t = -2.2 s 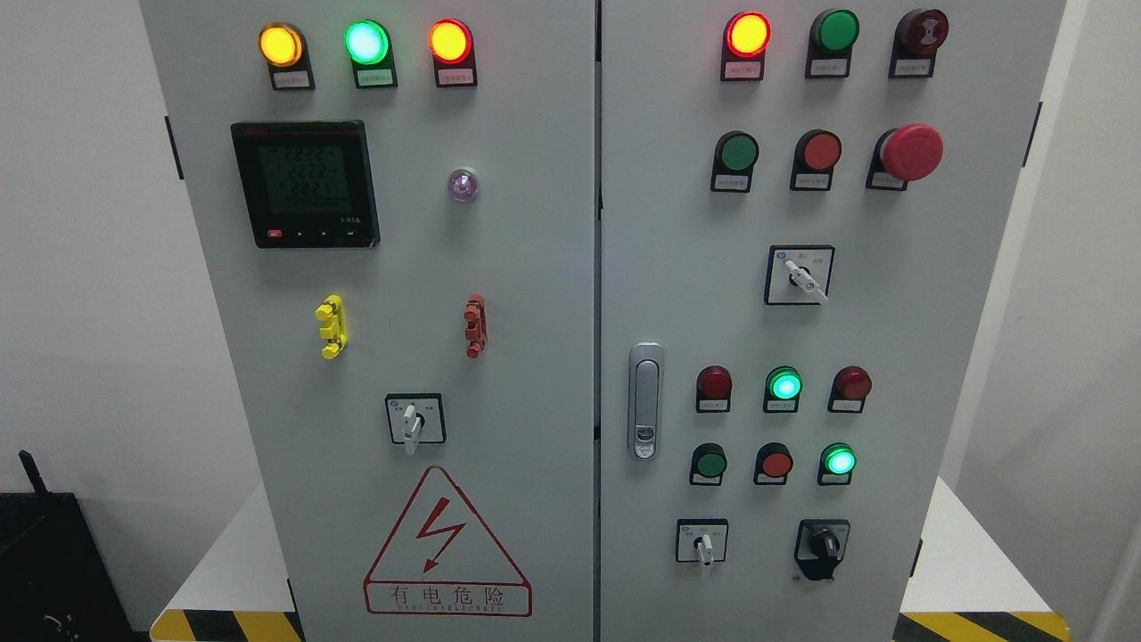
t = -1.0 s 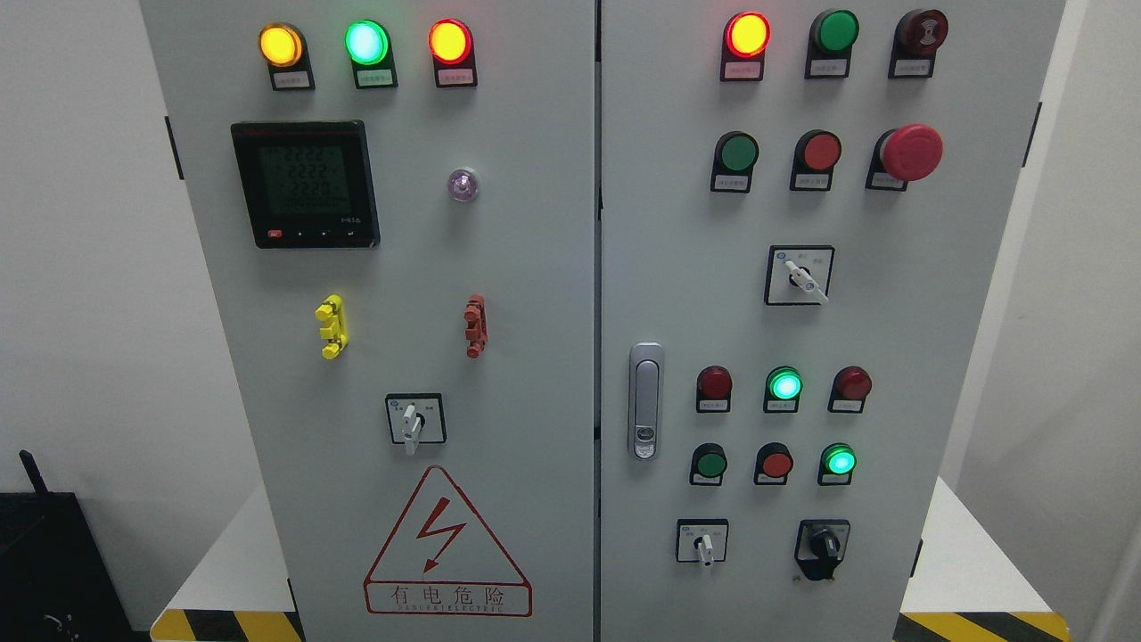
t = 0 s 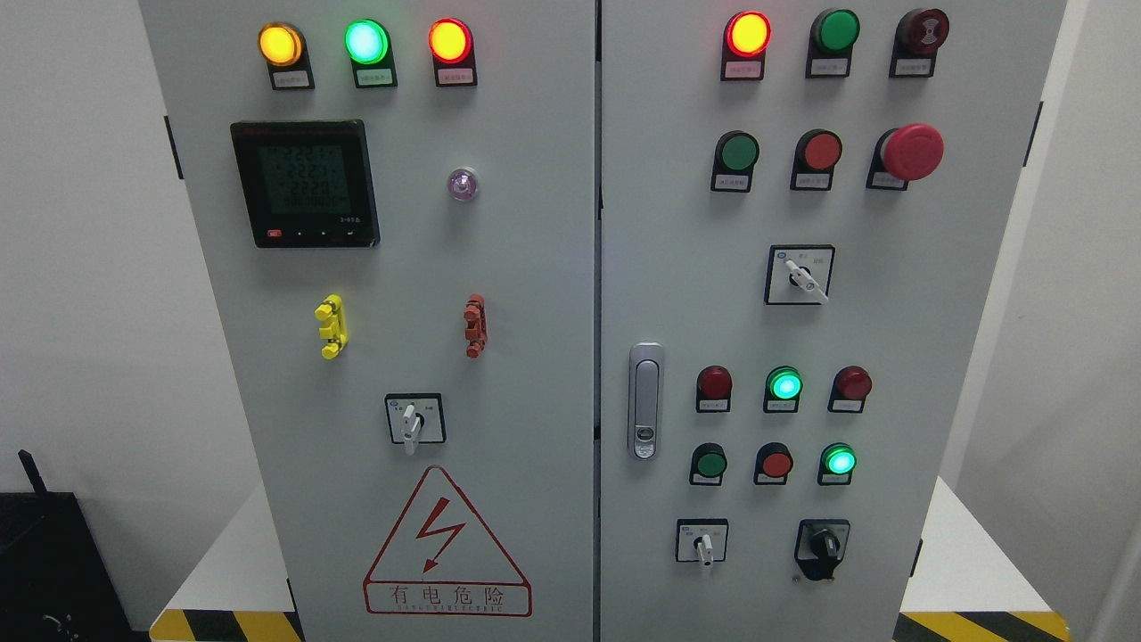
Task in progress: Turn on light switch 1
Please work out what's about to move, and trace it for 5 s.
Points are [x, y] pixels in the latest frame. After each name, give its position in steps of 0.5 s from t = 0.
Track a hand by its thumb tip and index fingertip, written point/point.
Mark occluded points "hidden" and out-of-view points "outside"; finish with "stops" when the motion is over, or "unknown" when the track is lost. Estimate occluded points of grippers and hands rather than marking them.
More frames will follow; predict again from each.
grey five-fingered robot hand: outside outside [380, 556]/[351, 539] [380, 524]/[350, 509] [384, 487]/[352, 477] [399, 458]/[364, 451] [416, 449]/[383, 444] [425, 444]/[392, 443] [430, 440]/[397, 445] stops

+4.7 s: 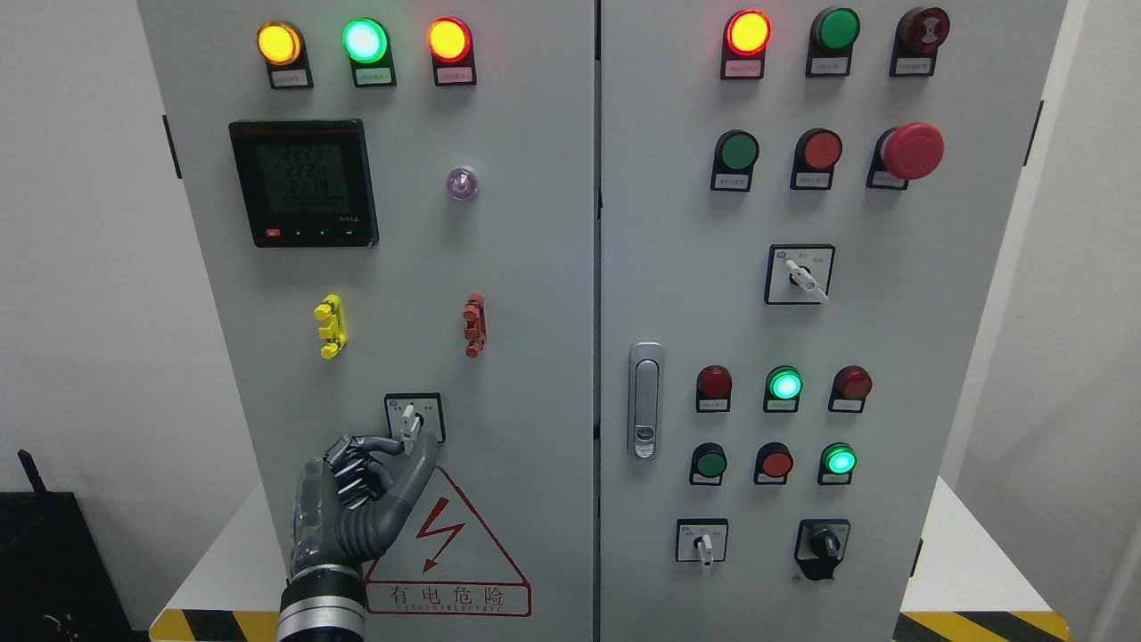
grey five-fingered robot hand: [431, 435]/[401, 446] [431, 430]/[402, 443] [431, 427]/[404, 442] [431, 425]/[406, 442] [430, 423]/[407, 442] [428, 421]/[407, 442] [423, 419]/[407, 441] stops

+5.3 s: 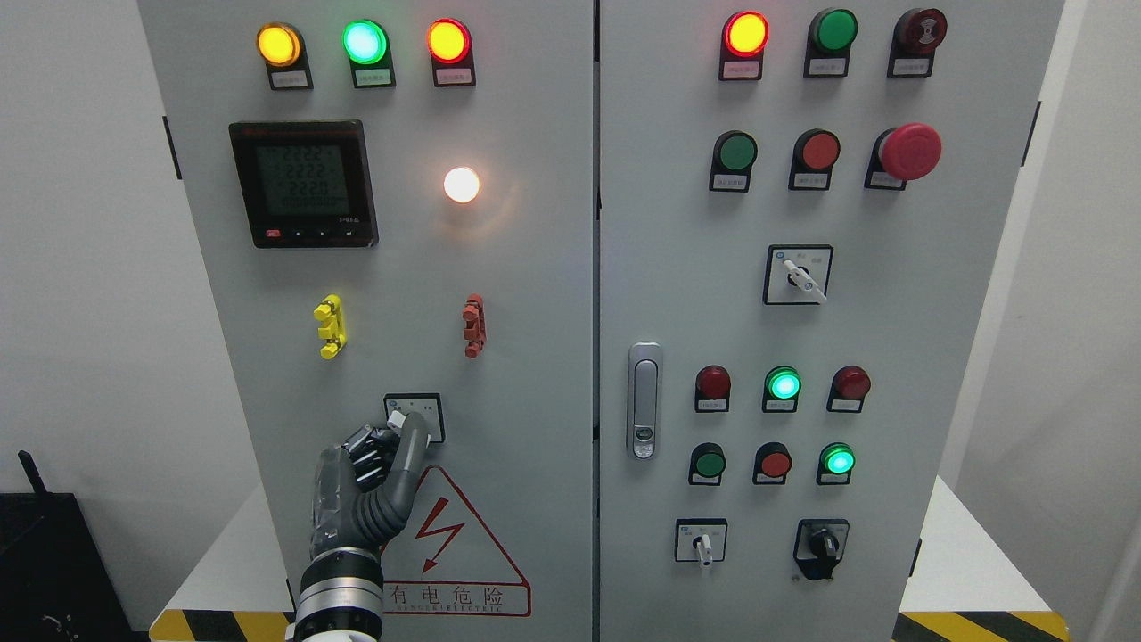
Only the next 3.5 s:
grey five-fingered robot hand: [415, 416]/[398, 439] [421, 414]/[399, 439] [428, 410]/[399, 439] [425, 493]/[400, 505] [423, 576]/[401, 571] [421, 640]/[401, 624] outside outside

